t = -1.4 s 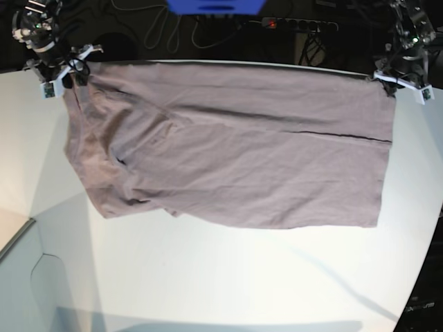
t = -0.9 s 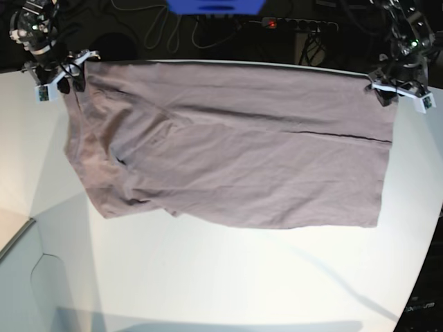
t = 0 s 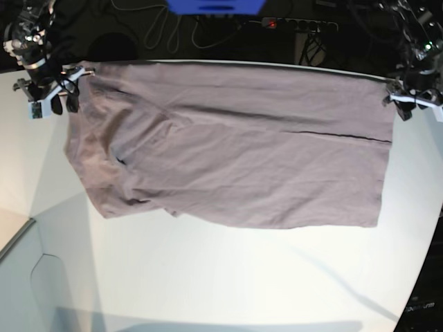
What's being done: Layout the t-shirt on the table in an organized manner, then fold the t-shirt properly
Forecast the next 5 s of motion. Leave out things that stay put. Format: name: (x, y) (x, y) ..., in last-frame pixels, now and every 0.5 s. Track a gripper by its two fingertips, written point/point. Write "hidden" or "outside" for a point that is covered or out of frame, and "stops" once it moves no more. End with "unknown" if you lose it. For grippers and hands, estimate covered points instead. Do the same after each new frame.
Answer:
mauve t-shirt: (231, 144) (231, 144) (231, 144) (231, 144) (231, 144) (231, 144) (231, 144) (231, 144) (231, 144) (231, 142) (229, 132)
robot's left gripper: (420, 107)/(405, 116) (430, 139)/(414, 149) (430, 166)/(415, 176) (415, 181)/(386, 197) (409, 187)/(380, 202) (399, 188)/(370, 201) (392, 190)/(362, 202) (374, 195)/(365, 198) (369, 196)/(368, 197) (371, 208)/(370, 208) (395, 191)/(394, 192)
robot's right gripper: (75, 109)/(62, 110) (70, 152)/(56, 153) (78, 163)/(61, 166) (82, 195)/(64, 196) (114, 201)/(98, 203) (104, 203)/(87, 203) (106, 202)/(89, 201) (104, 200)/(91, 200) (96, 199)/(95, 199) (97, 200)/(95, 200) (84, 173)/(82, 173)

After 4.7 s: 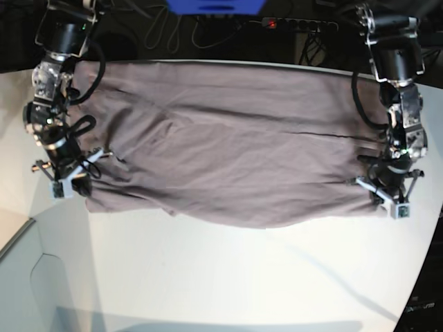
mauve t-shirt: (230, 141) (228, 127) (226, 122) stops
robot's left gripper: (378, 201)/(377, 201) (392, 180)/(391, 181) (387, 150)/(382, 153) (421, 144)/(404, 156) (405, 159)/(390, 172) (418, 173)/(403, 187) (397, 176)/(383, 189) (392, 170)/(384, 178) (389, 171)/(388, 171) (389, 169)/(388, 170) (389, 166)/(388, 167)
robot's right gripper: (89, 194)/(88, 194) (85, 154)/(84, 155) (90, 136)/(88, 136) (86, 140)/(75, 141) (83, 146)/(72, 148) (83, 146)/(72, 148) (83, 150)/(71, 151) (83, 149)/(71, 151) (79, 155)/(67, 156) (112, 174)/(91, 180) (125, 182)/(106, 186)

